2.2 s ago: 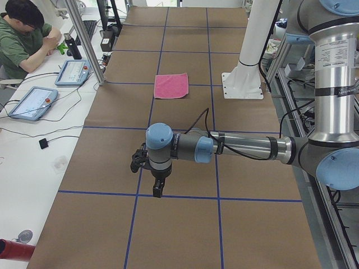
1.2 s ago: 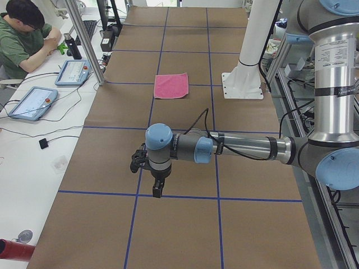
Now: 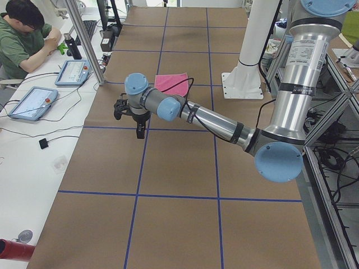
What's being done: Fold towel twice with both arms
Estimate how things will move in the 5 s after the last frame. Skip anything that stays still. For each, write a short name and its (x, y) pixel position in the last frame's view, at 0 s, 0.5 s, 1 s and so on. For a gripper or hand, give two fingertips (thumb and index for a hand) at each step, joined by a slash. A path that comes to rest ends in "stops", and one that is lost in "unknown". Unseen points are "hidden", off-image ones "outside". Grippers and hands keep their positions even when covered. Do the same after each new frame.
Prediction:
robot's left gripper: (142, 138)/(145, 122) (158, 115)/(156, 101) (174, 100)/(170, 88) (184, 91)/(179, 80) (188, 95)/(183, 84) stops
robot's right gripper: (165, 8)/(167, 4) (164, 24)/(167, 22) (167, 37)/(171, 36) (175, 54)/(178, 53) (181, 61)/(184, 59) (182, 66)/(185, 64) (183, 71)/(186, 68) (183, 75)/(185, 72) stops

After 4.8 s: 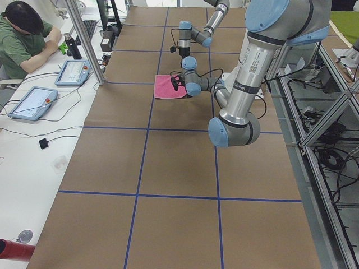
hand on the left: (54, 42)/(58, 44) (54, 42)/(58, 44) (54, 41)/(58, 43) (54, 40)/(57, 42) (53, 38)/(56, 40) (45, 27)/(47, 25) (42, 26)/(44, 24) (37, 27)/(40, 24) (33, 28)/(35, 24) stops
hand on the right: (50, 46)/(49, 52) (50, 46)/(49, 52) (51, 44)/(50, 49) (51, 42)/(51, 47) (51, 39)/(51, 43) (49, 30)/(47, 27) (49, 30)/(48, 27) (48, 38)/(48, 38) (48, 45)/(48, 49) (47, 49)/(48, 54) (47, 49)/(48, 54)
robot's left gripper: (188, 97)/(183, 86) (186, 97)/(182, 87) (185, 96)/(183, 90) (186, 96)/(183, 91) (185, 94)/(184, 92) (186, 91)/(186, 91) (186, 90)/(186, 90) (184, 86)/(184, 86) (181, 83)/(181, 83) (178, 84)/(178, 84) (174, 86)/(174, 86)
robot's right gripper: (184, 74)/(184, 74) (184, 74)/(184, 74) (184, 74)/(184, 74) (184, 74)/(184, 74) (184, 74)/(184, 74) (183, 73)/(183, 73) (183, 70)/(183, 70) (180, 67)/(180, 67) (178, 65)/(178, 65) (173, 62)/(173, 62) (171, 64)/(171, 64)

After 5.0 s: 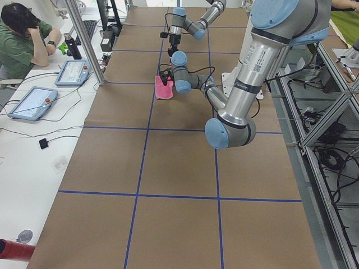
hand on the left: (30, 29)/(33, 24) (32, 29)/(34, 24) (34, 29)/(36, 24) (35, 29)/(37, 24) (35, 29)/(37, 24) (35, 29)/(37, 24) (35, 29)/(37, 24) (35, 27)/(38, 23) (34, 25)/(39, 23) (46, 38)/(50, 36) (52, 45)/(56, 44)
hand on the right: (47, 49)/(48, 54) (47, 49)/(48, 54) (48, 49)/(49, 54) (48, 49)/(49, 54) (48, 49)/(49, 54) (48, 49)/(49, 54) (48, 49)/(49, 54) (46, 50)/(46, 55) (44, 50)/(44, 55) (44, 46)/(41, 50) (46, 40)/(42, 43)
robot's left gripper: (175, 85)/(175, 85) (174, 89)/(173, 89) (173, 89)/(173, 89) (171, 89)/(171, 89) (168, 91)/(168, 91) (166, 91)/(166, 91) stops
robot's right gripper: (171, 64)/(171, 64) (170, 65)/(170, 65) (168, 66)/(168, 66) (166, 66)/(166, 66) (164, 68)/(164, 68) (163, 70)/(163, 70) stops

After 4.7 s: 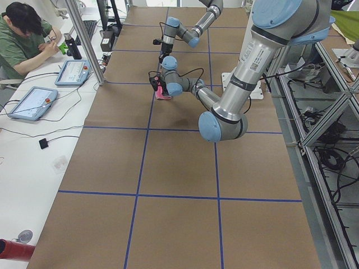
hand on the left: (50, 43)/(54, 41) (53, 46)/(57, 45) (54, 48)/(59, 47) (54, 48)/(59, 47) (54, 48)/(59, 47) (54, 48)/(58, 47) (54, 45)/(58, 43) (54, 38)/(59, 37) (45, 33)/(50, 31) (30, 29)/(33, 25) (14, 24)/(16, 20)
hand on the right: (44, 44)/(39, 48) (46, 37)/(44, 41) (48, 35)/(46, 38) (49, 34)/(47, 38) (48, 35)/(45, 38) (47, 36)/(44, 38) (49, 36)/(48, 37) (56, 36)/(59, 34) (60, 35)/(65, 33) (62, 34)/(67, 33) (63, 33)/(69, 33)
robot's left gripper: (164, 93)/(164, 92) (163, 92)/(163, 92) (163, 92)/(163, 92) (163, 95)/(161, 91) (163, 95)/(157, 84) (163, 93)/(158, 84) (164, 94)/(160, 86) stops
robot's right gripper: (162, 70)/(162, 70) (162, 70)/(162, 70) (162, 70)/(162, 70) (161, 70)/(162, 69) (158, 67)/(164, 66) (158, 67)/(164, 66) (158, 66)/(164, 65) (158, 66)/(164, 65) (157, 64)/(163, 63) (156, 62)/(162, 61) (155, 61)/(161, 60)

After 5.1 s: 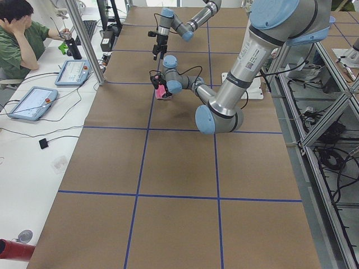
hand on the left: (11, 24)/(13, 19) (14, 25)/(12, 16) (15, 25)/(13, 14) (15, 24)/(13, 14) (13, 23)/(12, 13) (12, 22)/(12, 13) (13, 22)/(12, 12) (13, 22)/(13, 12) (10, 22)/(9, 13) (7, 23)/(5, 14) (4, 24)/(2, 16)
hand on the right: (63, 33)/(69, 32) (63, 33)/(69, 32) (63, 33)/(69, 32) (63, 33)/(69, 32) (63, 33)/(69, 32) (63, 33)/(69, 32) (63, 33)/(69, 32) (63, 33)/(69, 33) (59, 35)/(64, 36) (55, 37)/(60, 38) (52, 38)/(56, 41)
robot's left gripper: (167, 95)/(161, 85) (166, 95)/(161, 85) (165, 94)/(160, 84) (162, 93)/(157, 83) (159, 92)/(154, 82) (156, 90)/(150, 80) (150, 88)/(145, 77) (146, 85)/(142, 73) (146, 88)/(142, 76) (146, 91)/(142, 79) (145, 92)/(142, 80)
robot's right gripper: (155, 61)/(161, 60) (155, 61)/(161, 60) (155, 61)/(161, 60) (155, 61)/(161, 60) (155, 60)/(161, 59) (154, 57)/(160, 57) (154, 56)/(161, 55) (160, 62)/(165, 61) (163, 67)/(165, 65) (164, 73)/(166, 69) (164, 74)/(166, 71)

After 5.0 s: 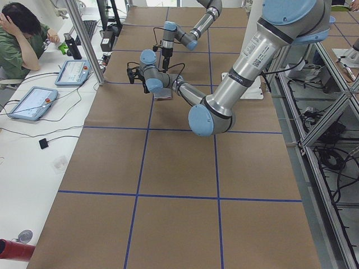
pink and grey towel: (163, 88) (163, 88) (163, 88) (163, 88) (163, 88) (163, 87) (164, 86) (168, 81) (171, 76) (180, 78) (188, 80)
hand on the left: (4, 24)/(2, 16) (7, 24)/(6, 15) (10, 24)/(10, 15) (12, 23)/(12, 15) (13, 23)/(13, 15) (15, 24)/(16, 16) (17, 24)/(18, 17) (19, 24)/(20, 17) stops
robot's right gripper: (164, 74)/(166, 71) (164, 75)/(166, 73) (164, 76)/(166, 74) (165, 76)/(166, 74) (165, 77)/(166, 75) (166, 77)/(166, 76) (164, 72)/(164, 72) (165, 64)/(165, 64) (176, 62)/(176, 62) (190, 70)/(190, 70) (199, 75)/(199, 75)

